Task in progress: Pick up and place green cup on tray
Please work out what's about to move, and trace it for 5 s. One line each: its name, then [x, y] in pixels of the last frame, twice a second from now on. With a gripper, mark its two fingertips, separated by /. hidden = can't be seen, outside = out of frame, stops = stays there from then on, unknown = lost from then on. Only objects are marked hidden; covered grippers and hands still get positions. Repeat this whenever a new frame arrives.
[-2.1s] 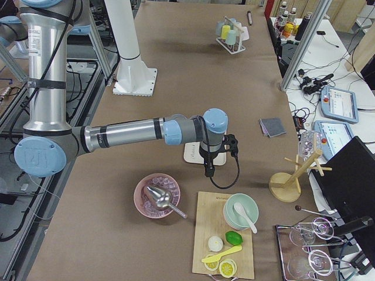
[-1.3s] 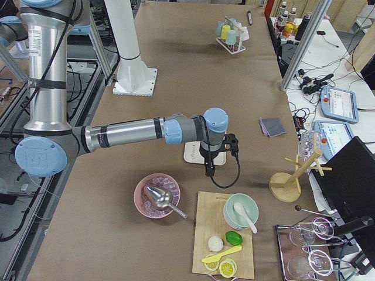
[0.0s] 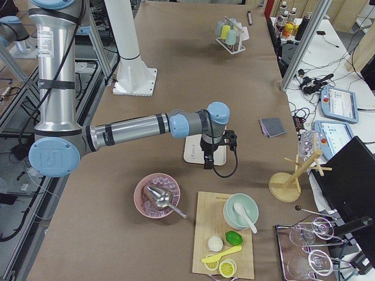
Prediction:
cream rectangular tray: [206, 140] [206, 140] [206, 140] [206, 140] [206, 140] [206, 140] [207, 138] [207, 120] [207, 99] [205, 83] [198, 81]
robot's left gripper: outside outside outside outside/[225, 8] [238, 5]/[228, 16] [238, 12]/[228, 19] [236, 18]/[227, 19] [233, 27]/[227, 24] [232, 34]/[226, 29] [232, 37]/[226, 32] [233, 39]/[227, 34]
robot's right gripper: [204, 152]/[206, 169] [207, 153]/[210, 168] [207, 153]/[207, 167] [207, 154]/[205, 169] [207, 159]/[205, 172] [205, 163]/[204, 169] [205, 163]/[205, 164] [212, 142]/[212, 143] [213, 110]/[213, 111] [204, 97]/[204, 98] [198, 94]/[198, 95]

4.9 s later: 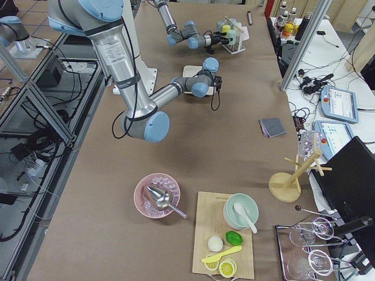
pale green cup: [231, 37] [231, 37] [231, 37] [231, 37] [231, 36] [232, 35] [233, 33] [234, 29] [233, 24] [231, 23] [229, 25]
robot's left gripper: [233, 39]/[227, 34] [234, 40]/[228, 35] [235, 41]/[229, 35] [236, 41]/[230, 36] [236, 41]/[231, 36] [236, 40]/[232, 36] [237, 38]/[234, 34] [238, 35]/[234, 31] [236, 30]/[233, 26] [236, 25]/[234, 21] [235, 24]/[233, 21]
robot's right gripper: [199, 95]/[198, 95] [196, 95]/[196, 96] [202, 98]/[201, 107] [209, 128]/[210, 143] [202, 166]/[204, 185] [190, 189]/[188, 211] [186, 193]/[183, 215] [186, 194]/[183, 216] [186, 194]/[183, 216] [185, 191]/[181, 213] [184, 189]/[180, 211]

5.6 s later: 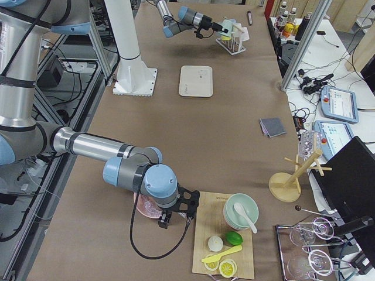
pale green cup: [226, 28] [216, 39] [207, 50] [199, 60] [199, 65] [200, 69] [200, 74] [200, 72] [199, 72] [197, 74] [196, 74]
robot's left gripper: [228, 32]/[228, 33] [221, 39]/[220, 44] [212, 51]/[206, 57] [204, 63]/[195, 67] [201, 70]/[192, 72] [204, 75]/[196, 77] [206, 78]/[197, 80] [206, 76]/[197, 77] [205, 75]/[196, 76] [203, 77]/[194, 78] [204, 73]/[192, 75]
robot's right gripper: [175, 198]/[169, 221] [173, 200]/[166, 223] [173, 202]/[166, 224] [176, 205]/[169, 228] [180, 206]/[174, 230] [189, 198]/[186, 220] [193, 191]/[189, 213] [197, 189]/[193, 211] [196, 192]/[193, 214] stops

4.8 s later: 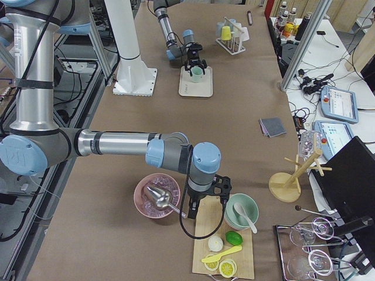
robot's left gripper: [204, 75]/[192, 76] [203, 72]/[191, 73] [203, 68]/[190, 70] [210, 64]/[198, 67] [224, 52]/[214, 58] [234, 38]/[226, 47] [239, 19]/[233, 26] [233, 5]/[229, 10] outside outside outside

